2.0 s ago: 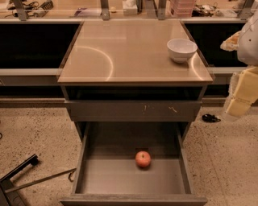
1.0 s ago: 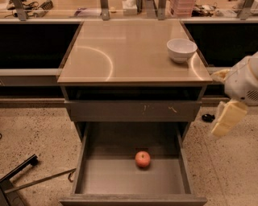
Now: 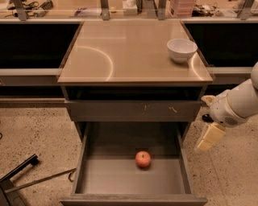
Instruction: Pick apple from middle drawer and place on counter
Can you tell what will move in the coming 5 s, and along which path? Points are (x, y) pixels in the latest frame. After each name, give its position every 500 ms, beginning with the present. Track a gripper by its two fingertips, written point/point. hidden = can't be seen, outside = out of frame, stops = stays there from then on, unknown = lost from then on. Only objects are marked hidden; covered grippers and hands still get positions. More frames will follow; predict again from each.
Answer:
robot gripper: (196, 151)/(202, 99) (187, 162)/(194, 112) (171, 173)/(179, 127) (164, 175)/(170, 132) (158, 177)/(164, 137) (151, 178)/(159, 141) (143, 178)/(153, 144) (137, 177)/(147, 144) (133, 177)/(142, 144) (133, 173)/(141, 147) (133, 170)/(139, 150)

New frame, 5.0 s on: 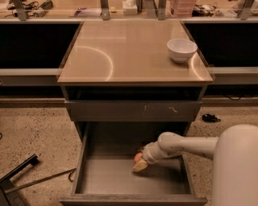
red apple: (141, 160) (142, 155) (144, 143) (146, 139) (147, 132) (146, 124) (149, 104) (154, 87) (155, 81) (153, 61) (150, 39)
robot gripper: (133, 170)/(139, 150) (134, 163)/(139, 147) (136, 150)/(139, 136) (138, 147)/(139, 131) (139, 141)/(139, 124) (138, 134)/(138, 117) (141, 115)/(139, 96) (146, 99)/(143, 79) (147, 93)/(144, 73) (145, 74)/(142, 53) (142, 52)/(139, 30)

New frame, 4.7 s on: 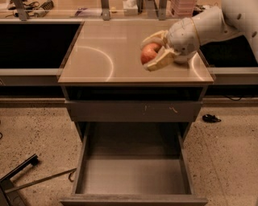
red apple: (152, 54) (149, 31) (141, 25) (130, 29) (122, 37) (127, 46) (133, 54) (137, 56) (138, 53) (138, 43) (135, 49)
robot gripper: (145, 67)/(141, 46) (141, 45)/(139, 22) (133, 38)/(131, 17) (123, 40)/(122, 20) (116, 47)/(114, 29) (120, 54)/(119, 38) (126, 60)/(125, 45) (130, 62)/(130, 48) (130, 59)/(131, 45) (129, 49)/(131, 36) (126, 54)/(129, 42)

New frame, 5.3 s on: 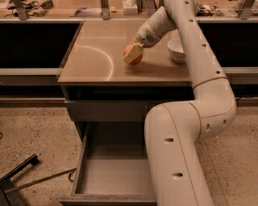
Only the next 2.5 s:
red apple: (133, 55) (130, 59) (130, 59) stops
robot gripper: (125, 60)/(127, 48) (121, 64)/(124, 52) (121, 64)/(123, 52) (121, 64)/(123, 52) (121, 65)/(123, 52) (122, 68)/(124, 49)

